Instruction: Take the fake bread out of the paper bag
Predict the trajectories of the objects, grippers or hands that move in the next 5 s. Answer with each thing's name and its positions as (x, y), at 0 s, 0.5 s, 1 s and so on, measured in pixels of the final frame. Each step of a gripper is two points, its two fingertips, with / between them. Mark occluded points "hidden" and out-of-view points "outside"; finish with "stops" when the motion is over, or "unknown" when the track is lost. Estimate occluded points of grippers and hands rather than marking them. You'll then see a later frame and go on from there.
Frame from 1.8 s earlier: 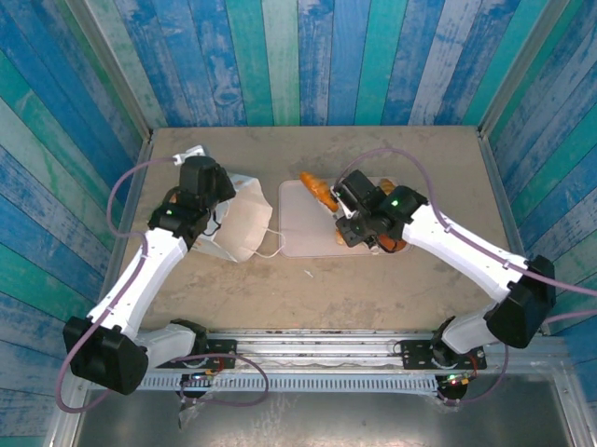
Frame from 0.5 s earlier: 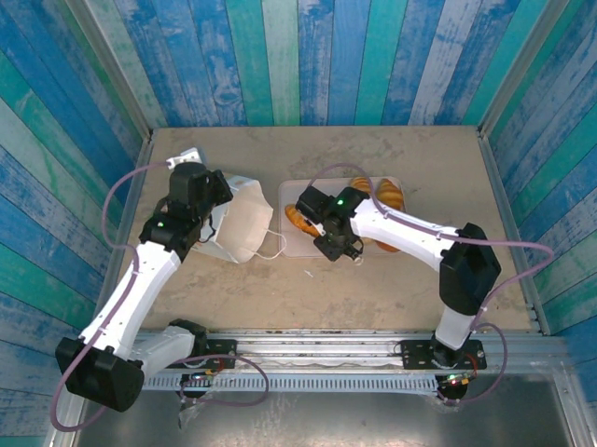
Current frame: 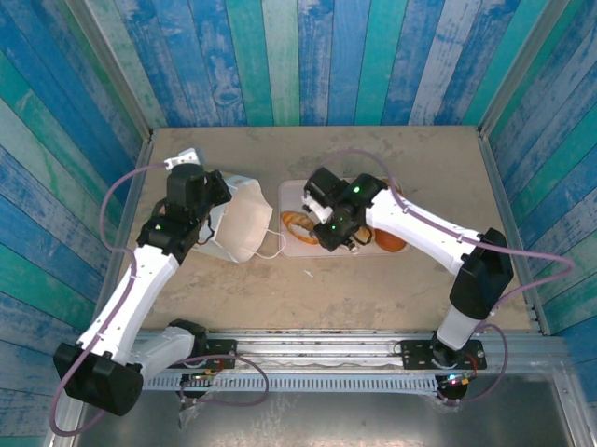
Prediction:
golden croissant: (299, 226) (299, 226) (307, 215) (316, 204) (329, 200) (329, 204) (329, 204) (332, 203) (335, 202) stops
white-tipped tongs: (321, 237) (317, 228) (323, 221) (329, 214) (338, 213) (343, 200) (340, 206) (342, 208) (345, 208) stops
robot's right gripper: (323, 244)/(335, 235) (319, 237)/(331, 228) (320, 240)/(331, 231) (326, 219)/(339, 216) (336, 218)/(350, 217) (341, 205)/(356, 203) (338, 211)/(352, 206) (343, 214)/(357, 209) stops

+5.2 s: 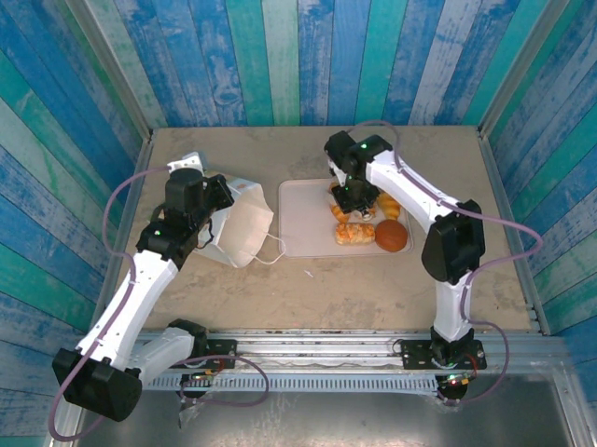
printed paper bag: (224, 219) (215, 223) (206, 228) (198, 233) (197, 232) (200, 230) (204, 227) (206, 225) stops
white-tipped tongs: (347, 206) (333, 214) (320, 221) (306, 229) (289, 262) (270, 263) (250, 256) (237, 252) (232, 250) (227, 248) (220, 247)
robot's left gripper: (223, 179)/(223, 179) (218, 180)/(218, 180) (207, 188)/(207, 188) (191, 199)/(191, 199) (198, 198)/(198, 198) (213, 190)/(213, 190) (216, 187)/(216, 187) (222, 186)/(222, 186) (222, 184)/(222, 184) stops
robot's right gripper: (345, 212)/(358, 206) (342, 210)/(355, 205) (334, 215)/(344, 210) (315, 244)/(321, 236) (303, 276)/(307, 264) (271, 281)/(277, 270) (247, 268)/(255, 257) (237, 260)/(245, 248) (230, 260)/(239, 252) (229, 262)/(238, 256) (221, 259)/(232, 252)

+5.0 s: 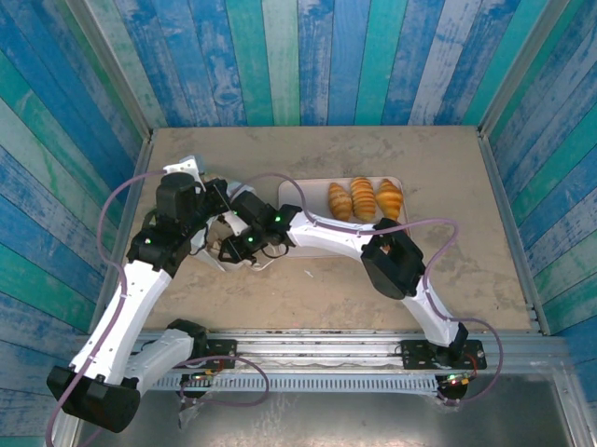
white-tipped tongs: (220, 247) (220, 245) (219, 243) (229, 247) (247, 243) (235, 239) (223, 235) (215, 235) stops
robot's left gripper: (226, 183)/(226, 183) (226, 182)/(226, 182) (226, 182)/(226, 182) (218, 183)/(218, 183) (212, 183)/(212, 183) (218, 183)/(218, 183) (223, 181)/(223, 181) (226, 179)/(226, 179) (226, 179)/(226, 179) (227, 180)/(227, 180) (220, 182)/(220, 182)
robot's right gripper: (221, 259)/(231, 252) (220, 260)/(231, 252) (221, 260)/(230, 255) (232, 262)/(238, 258) (249, 255)/(256, 251) (230, 250)/(240, 245) (226, 247)/(236, 246) (216, 247)/(227, 246) (212, 255)/(223, 251) (212, 253)/(221, 250) (221, 248)/(227, 246)

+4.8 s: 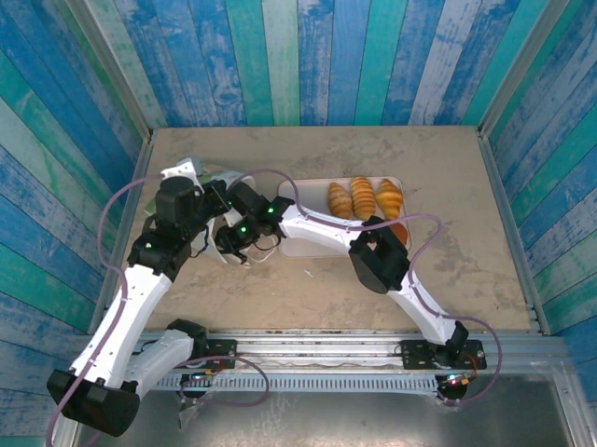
white-tipped tongs: (213, 237) (214, 237) (216, 238) (210, 236) (204, 233) (206, 232) (213, 233) (224, 234) (231, 234) (225, 230) (232, 233)
robot's left gripper: (224, 183)/(224, 183) (215, 183)/(215, 183) (213, 185)/(213, 185) (221, 185)/(221, 185) (223, 184)/(223, 184) (222, 184)/(222, 184) (212, 186)/(212, 186) (208, 186)/(208, 186) (214, 185)/(214, 185) stops
robot's right gripper: (215, 251)/(221, 249) (231, 248)/(237, 247) (228, 249)/(238, 246) (210, 245)/(221, 242) (203, 243)/(214, 240) (206, 244)/(213, 241) (218, 242)/(224, 239) (232, 245)/(238, 243) (235, 246)/(246, 240) (227, 242)/(239, 236) (235, 246)/(241, 242)

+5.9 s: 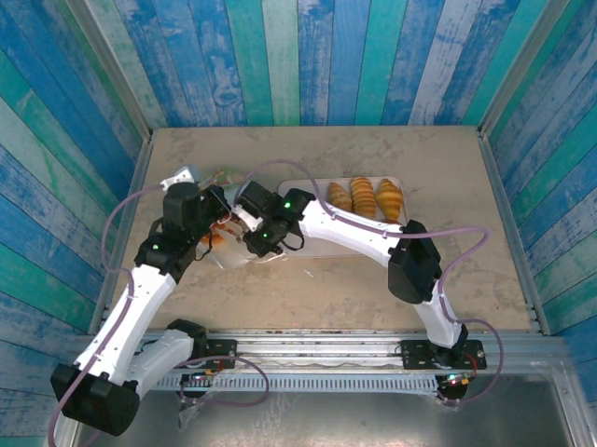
printed paper bag: (210, 216) (211, 215) (211, 214) (212, 213) (213, 213) (210, 209) (206, 204) (206, 203) (207, 205) (210, 208) (213, 210)
white-tipped tongs: (245, 237) (240, 236) (235, 235) (231, 235) (234, 238) (227, 235) (222, 232) (223, 230) (222, 230) (234, 235) (245, 239)
flat orange pastry: (215, 230) (214, 227) (214, 225) (214, 223) hidden hidden hidden hidden hidden hidden (225, 222)
robot's left gripper: (221, 189)/(221, 189) (226, 187)/(226, 187) (228, 187)/(228, 187) (225, 189)/(225, 189) (230, 189)/(230, 189) (233, 190)/(233, 190) (234, 190)/(234, 190) (233, 192)/(233, 192) (230, 192)/(230, 192) (228, 192)/(228, 192) (224, 192)/(224, 192)
robot's right gripper: (251, 249)/(259, 242) (239, 245)/(248, 239) (226, 239)/(235, 235) (234, 244)/(244, 241) (238, 246)/(248, 247) (230, 245)/(240, 248) (225, 240)/(234, 245) (225, 236)/(234, 241) (223, 236)/(232, 241) (223, 235)/(228, 238) (247, 249)/(252, 251)

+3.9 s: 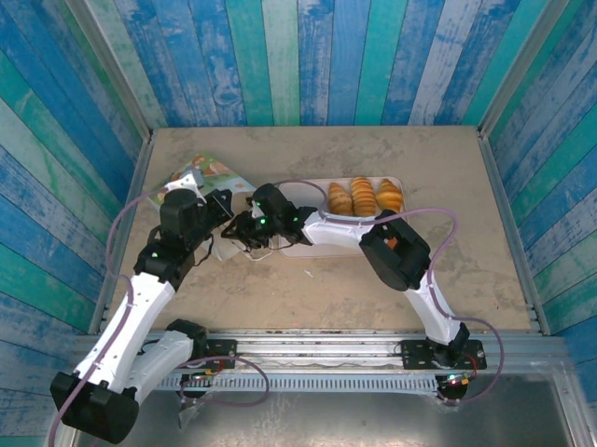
printed paper bag: (206, 205) (209, 207) (212, 210) (214, 212) (215, 211) (215, 211) (214, 209) (213, 209) (213, 211) stops
white-tipped tongs: (220, 229) (232, 234) (243, 238) (252, 242) (254, 243) (252, 244) (250, 242) (243, 244) (242, 242) (253, 234) (279, 241)
flat orange pastry: hidden hidden (225, 222) (227, 223) (228, 224) (228, 227) (231, 228) (232, 227) (229, 224) (227, 217) (245, 227)
robot's right gripper: (223, 236)/(233, 241) (222, 234)/(227, 238) (243, 247)/(248, 249) (254, 253)/(259, 254) (255, 252)/(261, 253) (255, 252)/(265, 254) (250, 247)/(261, 251) (243, 255)/(256, 259) (240, 246)/(247, 249) (251, 239)/(257, 240) (283, 250)/(289, 249)

